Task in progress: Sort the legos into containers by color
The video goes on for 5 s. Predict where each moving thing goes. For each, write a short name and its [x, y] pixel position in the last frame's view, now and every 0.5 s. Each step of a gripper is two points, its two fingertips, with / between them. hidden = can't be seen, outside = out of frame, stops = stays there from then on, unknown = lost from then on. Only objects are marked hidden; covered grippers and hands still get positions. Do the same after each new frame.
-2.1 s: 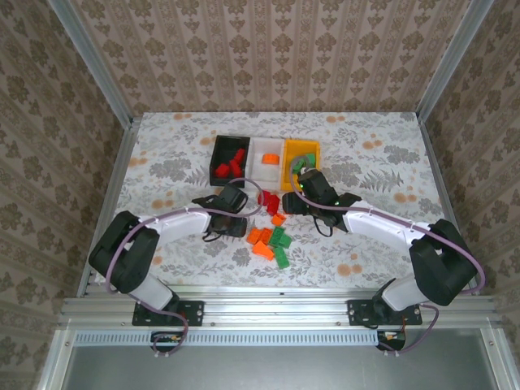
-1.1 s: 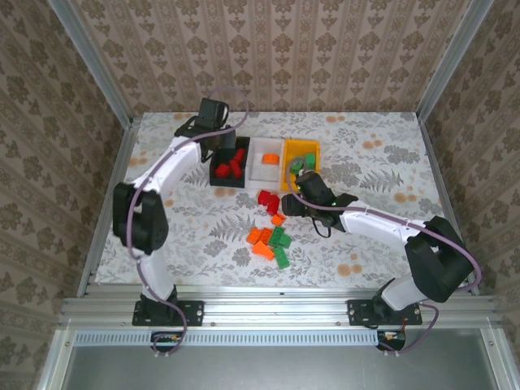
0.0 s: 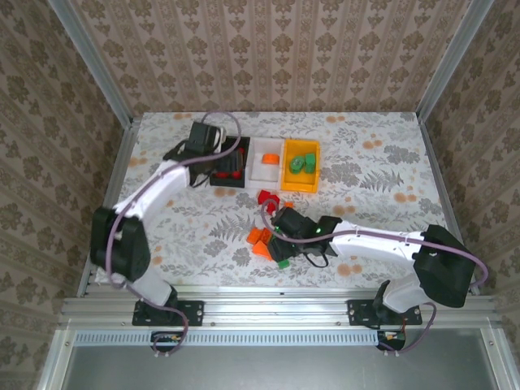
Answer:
long green lego: [281, 258] hidden hidden hidden hidden hidden [301, 175] stops
robot's left gripper: [215, 161]/[237, 161] [204, 220]/[231, 217] [202, 219]/[228, 215] [209, 219]/[235, 214] [216, 219]/[240, 214] [214, 220]/[239, 215] [216, 223]/[240, 218] stops
robot's right gripper: [275, 249]/[292, 241] [278, 265]/[293, 256] [291, 252]/[299, 248] [302, 203]/[311, 201] [295, 161]/[307, 159] [287, 180]/[303, 177] [289, 227]/[305, 225] [293, 231]/[306, 229] [297, 231]/[304, 230] [294, 208]/[301, 207] [297, 161]/[304, 161]

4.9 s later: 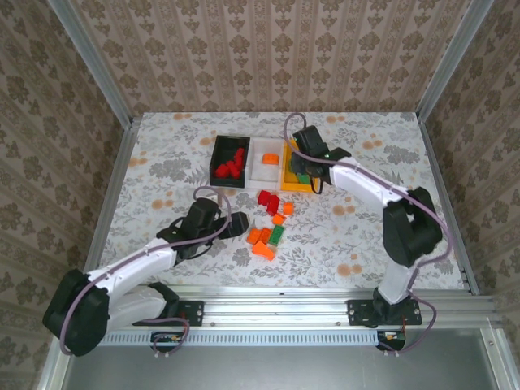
rectangular green lego: [276, 236] [276, 236] [276, 236] [276, 236] [276, 236] hidden hidden hidden hidden [300, 165] [300, 165]
robot's left gripper: [219, 224]/[244, 220] [206, 223]/[230, 217] [210, 228]/[233, 221] [210, 232]/[232, 224] [208, 233]/[230, 223] [208, 235]/[229, 225] [208, 234]/[229, 224] [210, 234]/[231, 225] [221, 234]/[243, 227] [234, 229]/[258, 225] [252, 205]/[268, 207]
robot's right gripper: [298, 162]/[305, 162] [297, 161]/[311, 160] [297, 195]/[314, 195] [293, 221]/[311, 224] [272, 231]/[290, 232] [279, 236]/[297, 236] [283, 238]/[295, 238] [283, 220]/[294, 219] [295, 155]/[306, 155] [293, 157]/[307, 156] [317, 191]/[333, 193]

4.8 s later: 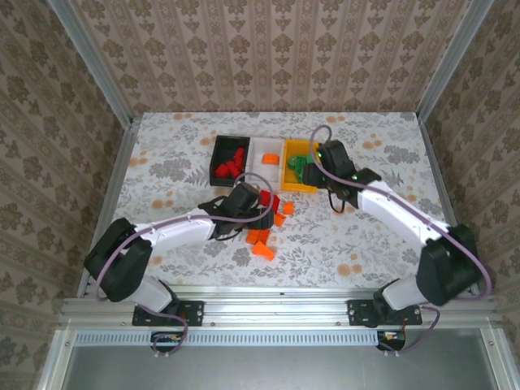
square red lego: [264, 197] hidden hidden hidden hidden hidden hidden hidden hidden [226, 161] [226, 161]
robot's left gripper: [246, 215]/[268, 217] [253, 196]/[271, 200] [256, 192]/[271, 196] [257, 194]/[270, 197] [259, 196]/[269, 199] [256, 190]/[264, 192] [225, 148]/[233, 149] [224, 155]/[243, 157] [262, 203]/[275, 210] [267, 204]/[280, 210] [265, 206]/[271, 210]
robot's right gripper: [309, 172]/[325, 173] [316, 194]/[332, 196] [314, 194]/[329, 196] [314, 194]/[329, 196] [314, 194]/[329, 196] [312, 195]/[327, 197] [303, 203]/[318, 204] [304, 201]/[319, 202] stops

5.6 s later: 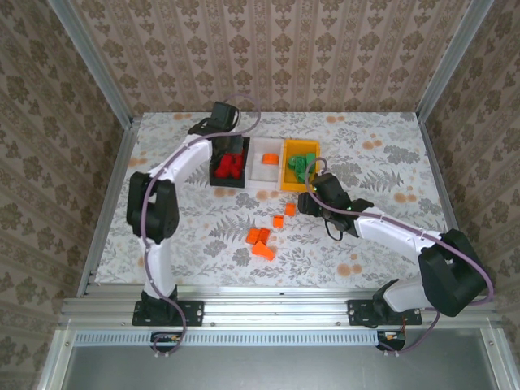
small orange lego: [290, 209] hidden hidden hidden hidden hidden hidden hidden [266, 172] stops
robot's left gripper: [229, 143]/[236, 144] [222, 143]/[238, 145] [210, 159]/[235, 160] [198, 227]/[219, 219] [192, 234]/[213, 225] [198, 238]/[219, 227] [203, 232]/[225, 221] [211, 225]/[234, 216] [229, 231]/[253, 227] [225, 230]/[249, 226] [224, 231]/[249, 227]
robot's right gripper: [303, 200]/[319, 201] [303, 201]/[319, 201] [285, 208]/[304, 208] [287, 209]/[304, 210] [290, 209]/[299, 209] [270, 171]/[278, 170] [263, 162]/[274, 160] [267, 173]/[283, 170] [274, 222]/[292, 221] [279, 224]/[290, 223] [277, 212]/[286, 210]

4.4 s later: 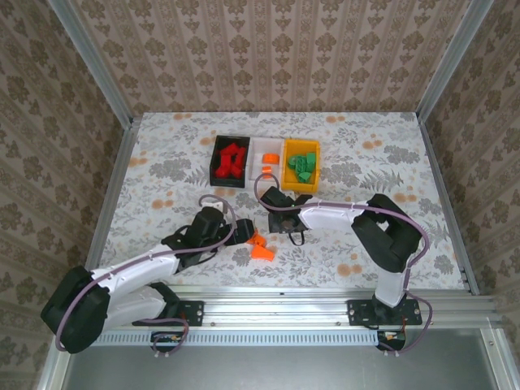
robot's left gripper: [226, 229]/[250, 226] [225, 232]/[249, 228] [218, 227]/[242, 220] [221, 224]/[245, 217] [216, 220]/[240, 213] [204, 236]/[225, 226] stops
robot's right gripper: [276, 224]/[290, 223] [279, 218]/[287, 217] [265, 163]/[274, 162] [259, 159]/[271, 156] [263, 180]/[278, 176] [254, 245]/[267, 235] [256, 243]/[264, 236] [259, 234]/[265, 229] [251, 234]/[267, 220] [256, 235]/[270, 222] [261, 228]/[271, 220]

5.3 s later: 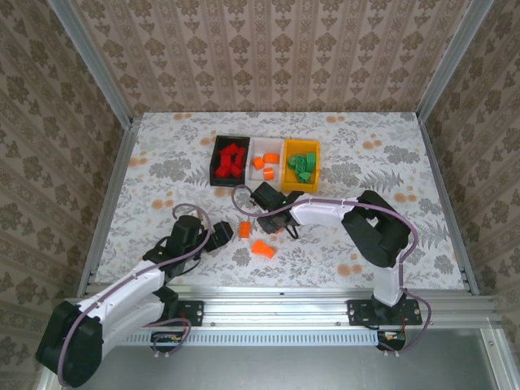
orange lego brick: [275, 227] [275, 227] hidden hidden [270, 175] stops
robot's left gripper: [206, 239]/[228, 229] [206, 239]/[228, 229] [207, 238]/[229, 228] [210, 232]/[232, 222] [219, 223]/[242, 215] [241, 219]/[258, 221] [242, 223]/[254, 225] [239, 225]/[258, 228] [242, 230]/[254, 232] [249, 215]/[257, 217] [259, 172]/[267, 174]
robot's right gripper: [267, 223]/[274, 218] [265, 225]/[275, 218] [267, 216]/[274, 211] [257, 160]/[264, 156] [257, 157]/[270, 150] [290, 179]/[306, 175] [305, 191]/[322, 189] stops

